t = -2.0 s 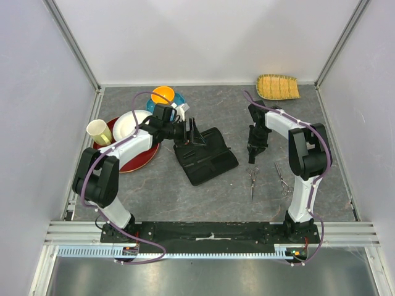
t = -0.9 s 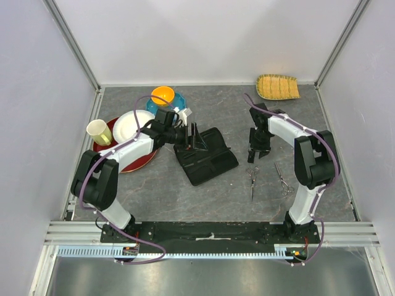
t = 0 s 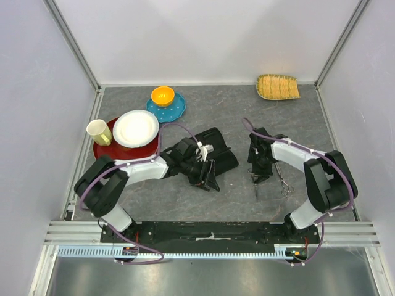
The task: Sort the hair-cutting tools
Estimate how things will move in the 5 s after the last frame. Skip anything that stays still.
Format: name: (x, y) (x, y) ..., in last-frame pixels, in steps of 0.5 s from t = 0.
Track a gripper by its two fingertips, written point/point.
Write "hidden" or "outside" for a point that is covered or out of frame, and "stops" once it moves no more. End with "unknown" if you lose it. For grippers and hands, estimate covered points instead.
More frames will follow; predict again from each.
black tool case: (206, 156) (206, 152) (206, 141) stops
black comb: (253, 146) (253, 146) (253, 146) (247, 155) (241, 165) (236, 172) stops
silver scissors: (255, 181) (266, 177) stops
robot's left gripper: (210, 189)/(219, 189) (208, 178)/(220, 177) (203, 167)/(215, 166) (204, 169)/(215, 170) (201, 175)/(212, 175) (198, 183)/(210, 179) (205, 175)/(216, 171) (210, 173)/(219, 170) (212, 173)/(218, 171) (213, 173)/(215, 172) (213, 173)/(214, 172)
robot's right gripper: (254, 181)/(257, 182) (263, 158)/(274, 160) (253, 127)/(263, 130) (252, 123)/(259, 125) (257, 143)/(261, 145) (237, 164)/(242, 167) (249, 162)/(258, 165) (253, 169)/(262, 172) (252, 169)/(259, 172) (250, 168)/(256, 171) (250, 169)/(255, 171)

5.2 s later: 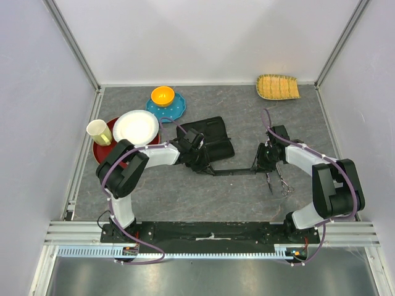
black comb: (235, 172) (237, 172) (238, 173) (238, 173) (237, 172) (237, 171) (239, 170) (243, 171) (246, 172) stops
robot's left gripper: (213, 173)/(214, 173) (217, 174)/(218, 174) (214, 173)/(215, 173) (213, 172)/(215, 172) (214, 173)/(215, 172) (214, 173)/(216, 172) (218, 172)/(219, 172) (226, 172)/(228, 172) (226, 170)/(230, 169) (224, 164)/(229, 163) (210, 152)/(215, 151)
robot's right gripper: (251, 169)/(255, 171) (251, 166)/(256, 168) (253, 169)/(261, 172) (252, 169)/(261, 172) (249, 167)/(257, 170) (249, 168)/(257, 171) (252, 160)/(260, 162) (262, 156)/(272, 160) (260, 151)/(275, 158) (248, 157)/(260, 169) (254, 164)/(264, 178)

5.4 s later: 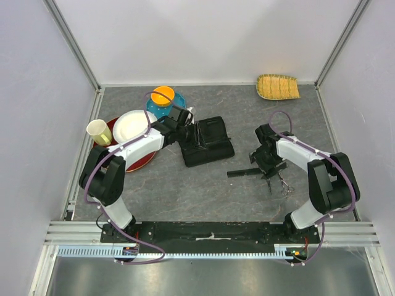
black comb: (249, 172) (249, 172) (248, 174) (241, 159) (235, 145) (229, 137) (223, 127) (216, 120) (210, 119) (210, 114) (210, 113)
robot's left gripper: (202, 149)/(207, 148) (200, 148)/(204, 147) (199, 149)/(204, 147) (205, 155)/(213, 154) (216, 154)/(224, 153) (219, 143)/(225, 143) (222, 140)/(222, 140) (204, 128)/(204, 128) (192, 127)/(192, 127) (192, 123)/(192, 123) (191, 123)/(191, 123)
robot's right gripper: (253, 163)/(262, 177) (254, 167)/(260, 178) (255, 169)/(258, 175) (254, 163)/(257, 167) (248, 139)/(250, 144) (242, 128)/(244, 133) (236, 123)/(242, 134) (231, 112)/(243, 125) (231, 95)/(239, 102) (227, 98)/(229, 101) (223, 109)/(225, 111)

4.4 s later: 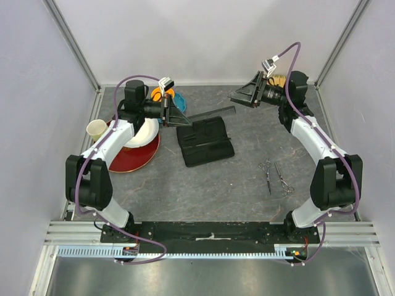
black comb: (210, 115) (210, 113) (210, 113) (213, 120) (219, 132) (223, 141) (225, 147) (225, 148) (225, 148) (224, 148) (222, 150)
robot's left gripper: (192, 123)/(192, 123) (192, 123)/(192, 123) (191, 123)/(191, 123) (178, 127)/(183, 121) (183, 156)/(189, 151) (181, 162)/(188, 158) (182, 162)/(190, 156) stops
robot's right gripper: (229, 96)/(231, 99) (223, 108)/(225, 110) (224, 112)/(224, 112) (229, 117)/(229, 117) (239, 138)/(239, 138) (244, 142)/(244, 142) (238, 143)/(238, 143) (239, 144)/(239, 144) (242, 144)/(242, 144) (240, 144)/(240, 144) (228, 148)/(228, 148)

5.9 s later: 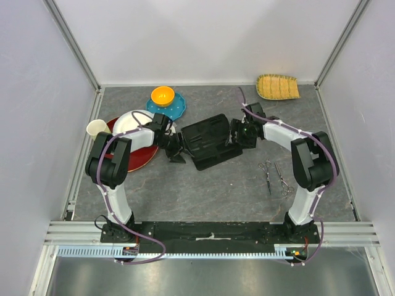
silver scissors: (267, 175) (267, 175) (267, 175) (266, 175) (259, 172) (243, 149) (228, 135) (220, 129) (214, 123) (211, 123) (211, 123)
robot's left gripper: (185, 162)/(193, 156) (177, 150)/(188, 144) (172, 147)/(188, 140) (173, 147)/(188, 140) (177, 146)/(191, 140) (206, 150)/(218, 147) (222, 150)/(228, 149) (223, 145)/(223, 145) (214, 138)/(214, 138) (209, 142)/(209, 142) (209, 142)/(209, 142)
robot's right gripper: (228, 144)/(241, 147) (252, 141)/(267, 144) (266, 164)/(274, 165) (268, 171)/(270, 172) (262, 169)/(262, 169) (246, 148)/(246, 148) (231, 132)/(231, 132) (221, 119)/(234, 129) (219, 99)/(230, 99) (214, 102)/(215, 99) (212, 103)/(211, 98)

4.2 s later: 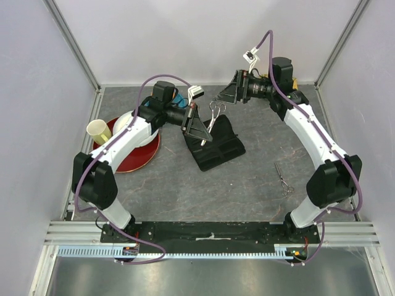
silver scissors: (212, 120) (211, 123) (210, 123) (211, 122) (220, 119) (224, 125) (229, 120) (226, 120) (227, 123) (230, 121) (228, 120)
robot's left gripper: (212, 139)/(212, 139) (209, 142)/(209, 142) (209, 142)/(209, 142) (205, 138)/(204, 137) (188, 131)/(193, 127) (188, 139)/(193, 136) stops
robot's right gripper: (215, 98)/(222, 96) (214, 101)/(214, 97) (211, 107)/(209, 104) (209, 112)/(209, 112) (224, 109)/(224, 109) (228, 116)/(228, 116) (236, 111)/(236, 111) (231, 111)/(231, 111) (232, 115)/(232, 115) (236, 114)/(236, 114) (232, 113)/(232, 113)

